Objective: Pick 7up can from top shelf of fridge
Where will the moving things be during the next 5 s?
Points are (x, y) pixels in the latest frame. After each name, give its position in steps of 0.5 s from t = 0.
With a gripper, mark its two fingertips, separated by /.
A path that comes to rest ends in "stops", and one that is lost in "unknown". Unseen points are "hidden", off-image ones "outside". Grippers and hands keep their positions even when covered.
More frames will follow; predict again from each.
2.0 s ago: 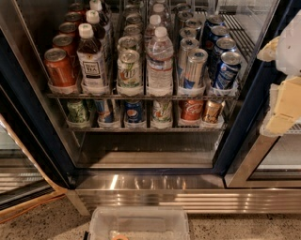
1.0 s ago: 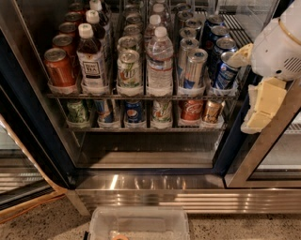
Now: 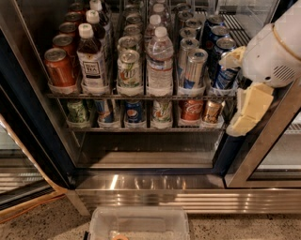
robot gripper with yellow fingers: (229, 133)/(220, 63) (191, 141)/(201, 74) (157, 127)/(183, 67) (143, 109)/(176, 45) (128, 91)/(169, 23) (125, 96)/(167, 29) (112, 113)/(159, 50) (99, 127)/(153, 69) (88, 132)/(147, 75) (79, 132)/(142, 74) (71, 132)/(137, 74)

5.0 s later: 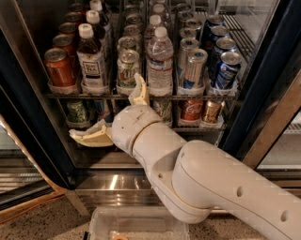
robot gripper with yellow fingers: (71, 132)/(137, 74) (40, 149)/(115, 86) (9, 191)/(78, 115) (0, 218)/(52, 136) (0, 208)/(59, 134) (6, 191)/(79, 128) (26, 167)/(104, 116) (31, 162)/(110, 114) (55, 140)/(135, 104) (79, 121)/(151, 96) (90, 121)/(138, 105)

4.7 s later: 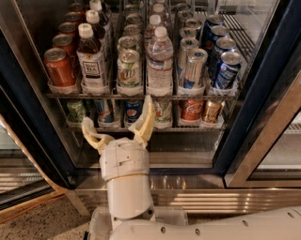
robot gripper with yellow fingers: (86, 119)/(148, 96) (93, 122)/(132, 109) (86, 116)/(127, 104) (80, 101)/(129, 89) (88, 86)/(138, 76) (98, 89)/(140, 82) (101, 92)/(142, 85) (101, 90)/(142, 82) (101, 77)/(140, 67) (105, 78)/(139, 70) (110, 79)/(138, 72)

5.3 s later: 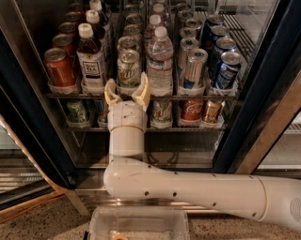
white and green 7up can: (129, 70) (129, 70) (129, 70) (129, 70) (128, 69) (127, 69) (126, 68) (124, 67) (123, 67) (126, 55) (129, 44)
robot gripper with yellow fingers: (111, 79)/(143, 73) (110, 77)/(148, 70) (112, 75)/(146, 69) (112, 70)/(144, 65) (112, 69)/(143, 64) (112, 69)/(143, 63) (112, 67)/(142, 62) (111, 68)/(140, 61) (110, 68)/(138, 60) (111, 57)/(142, 49) (111, 45)/(146, 39)

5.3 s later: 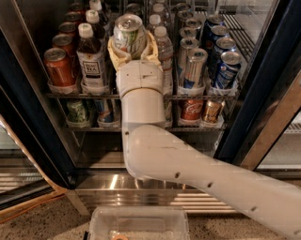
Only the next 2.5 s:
white and green 7up can: (130, 37) (127, 59) (129, 83) (128, 97) (128, 101) (143, 101)
robot gripper with yellow fingers: (112, 37)/(148, 31) (107, 62)/(144, 52) (110, 89)/(147, 73) (109, 104)/(145, 86) (109, 109)/(146, 91) (124, 109)/(160, 92)

